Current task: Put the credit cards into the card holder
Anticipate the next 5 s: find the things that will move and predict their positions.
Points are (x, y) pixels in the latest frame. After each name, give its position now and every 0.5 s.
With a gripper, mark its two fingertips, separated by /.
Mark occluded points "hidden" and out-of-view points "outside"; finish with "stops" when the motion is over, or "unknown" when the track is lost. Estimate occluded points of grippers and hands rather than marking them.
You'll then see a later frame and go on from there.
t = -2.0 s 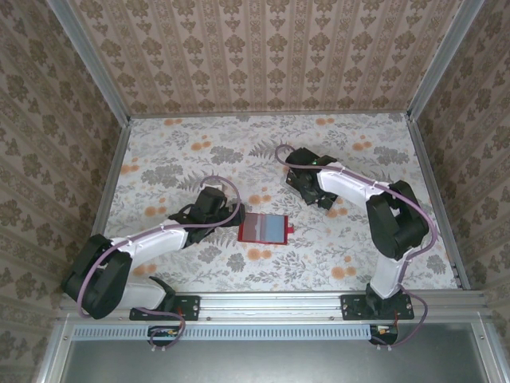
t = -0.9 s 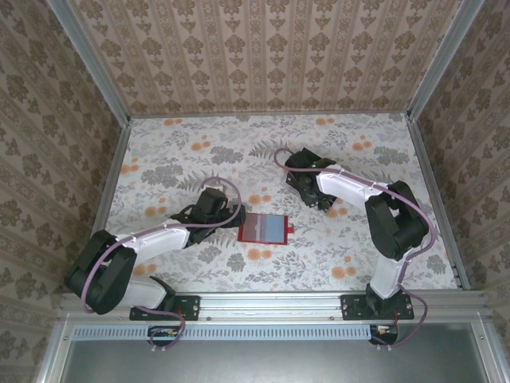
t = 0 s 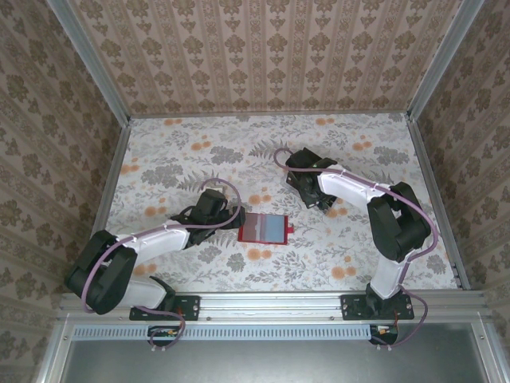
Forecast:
black credit card: hidden hidden (288, 197) (272, 220) (266, 223) (268, 226) (273, 226) (272, 227) (272, 228) (271, 226) (268, 220)
robot's left gripper: (214, 213)/(239, 212) (213, 214)/(239, 212) (211, 214)/(237, 213) (210, 215)/(236, 214) (211, 216)/(237, 216) (211, 215)/(237, 215) (211, 214)/(237, 214) (224, 216)/(249, 221) (224, 224)/(249, 233) (219, 227)/(245, 234) (218, 223)/(244, 230)
robot's right gripper: (319, 198)/(321, 197) (312, 196)/(313, 196) (290, 190)/(291, 190) (275, 218)/(275, 218) (270, 220)/(270, 220) (272, 224)/(272, 224) (279, 222)/(280, 222) (277, 223)/(278, 223) (278, 225)/(279, 225) (278, 226)/(278, 226) (272, 216)/(273, 216)

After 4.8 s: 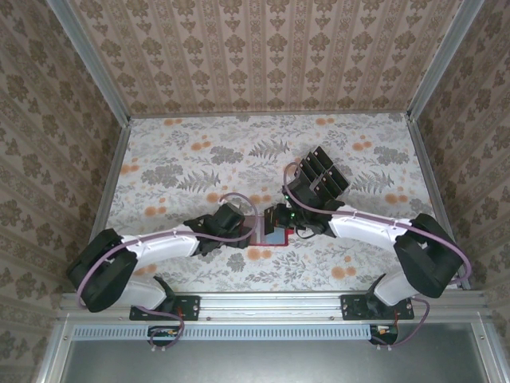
black credit card: (269, 220) (267, 220) (272, 225) (268, 222) (267, 223) (265, 224) (266, 226) (269, 231) (273, 228) (273, 229) (273, 224)
robot's right gripper: (274, 218)/(275, 218) (272, 217)/(273, 218) (277, 223)/(278, 223) (274, 220)/(274, 220) (273, 221)/(273, 222) (271, 222)/(272, 222) (272, 224)/(273, 225) (276, 229)/(276, 229) (281, 226)/(281, 226) (280, 227)/(281, 227) (279, 222)/(279, 222)

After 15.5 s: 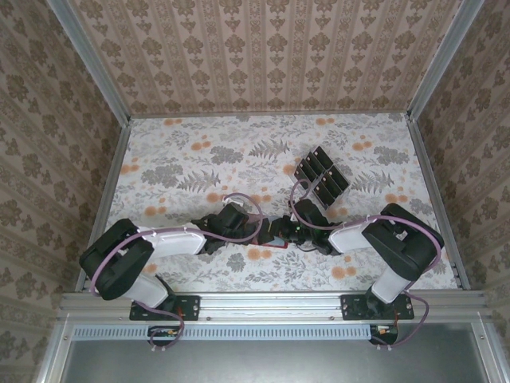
robot's left gripper: (222, 222)/(248, 229) (222, 222)/(248, 229) (221, 227)/(247, 233) (221, 228)/(247, 234) (221, 228)/(247, 234) (221, 228)/(247, 234) (221, 228)/(247, 234) (221, 227)/(247, 234) (206, 222)/(234, 224) (204, 227)/(231, 230) (205, 230)/(232, 234)

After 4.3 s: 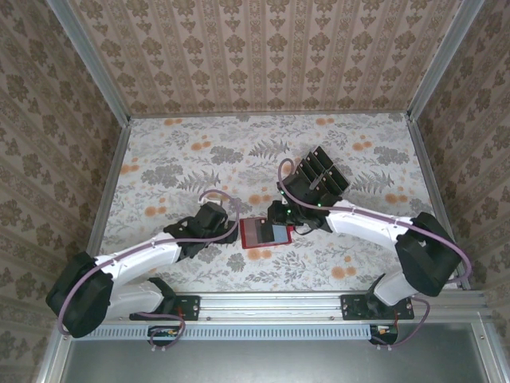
black credit card: (265, 231) (262, 232) (260, 232) (258, 232) (259, 232) (258, 232) (255, 232) stops
robot's right gripper: (270, 216)/(272, 216) (276, 227)/(277, 227) (272, 228)/(273, 228) (262, 228)/(263, 228) (265, 226)/(265, 226) (270, 227)/(271, 227) (266, 230)/(267, 230) (259, 231)/(260, 231) (264, 232)/(265, 232) (273, 229)/(274, 228) (265, 228)/(266, 228)

